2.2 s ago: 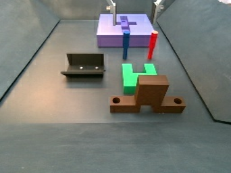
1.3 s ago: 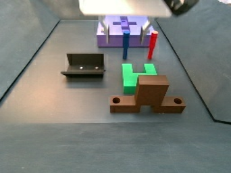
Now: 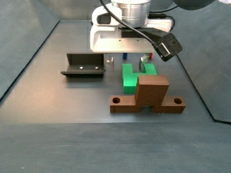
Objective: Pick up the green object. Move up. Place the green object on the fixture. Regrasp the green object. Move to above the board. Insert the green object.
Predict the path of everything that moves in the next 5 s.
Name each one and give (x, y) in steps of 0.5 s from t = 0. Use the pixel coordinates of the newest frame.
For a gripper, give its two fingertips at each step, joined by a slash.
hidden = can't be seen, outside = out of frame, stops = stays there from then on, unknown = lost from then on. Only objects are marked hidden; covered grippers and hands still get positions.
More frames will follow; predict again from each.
green U-shaped block: (140, 79) (141, 79) (141, 78) (143, 78) (145, 77) (147, 70) (144, 61) (131, 48) (117, 36) (106, 38) (99, 38)
gripper: (112, 69)/(138, 69) (113, 73)/(138, 73) (121, 73)/(132, 73) (122, 71)/(133, 71) (125, 71)/(136, 71) (125, 63)/(137, 63) (124, 58)/(136, 58) (109, 39)/(122, 38) (95, 26)/(109, 26) (86, 24)/(100, 26) (79, 22)/(93, 24)

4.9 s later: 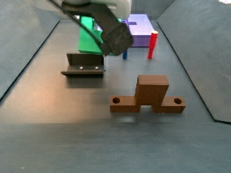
green U-shaped block: (101, 38) (92, 42) (86, 49) (83, 56) (84, 58) (83, 56) (83, 55) (83, 57) stops
gripper: (80, 22)/(94, 24) (73, 25)/(87, 27) (67, 32)/(80, 34) (65, 41)/(77, 43) (68, 43)/(80, 45) (68, 43)/(79, 43) (67, 47)/(78, 48) (60, 46)/(85, 48) (52, 30)/(82, 34) (54, 21)/(85, 25) (53, 22)/(83, 22)

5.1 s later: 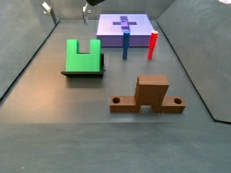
gripper: (54, 22)/(84, 22) (58, 16)/(87, 18) (57, 13)/(86, 19) (57, 14)/(85, 14) (55, 25)/(82, 23) (51, 26)/(80, 26) (55, 36)/(83, 35) (58, 46)/(85, 44) (58, 51)/(84, 49) stops

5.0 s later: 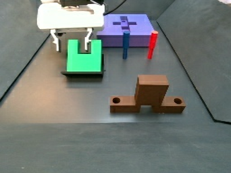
gripper: (59, 51)/(85, 50) (65, 50)/(77, 50) (65, 50)/(77, 49) (66, 49)/(77, 48) (57, 21)/(70, 21) outside outside outside outside outside outside

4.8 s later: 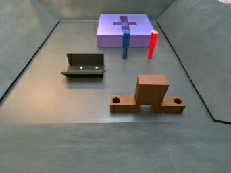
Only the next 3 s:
green U-shaped block: hidden hidden (119, 5) (123, 7) (123, 10) (126, 13) (126, 15)
gripper: outside outside outside outside/(118, 0) (108, 2)/(117, 2) (112, 6)/(121, 6) (112, 8)/(121, 8)

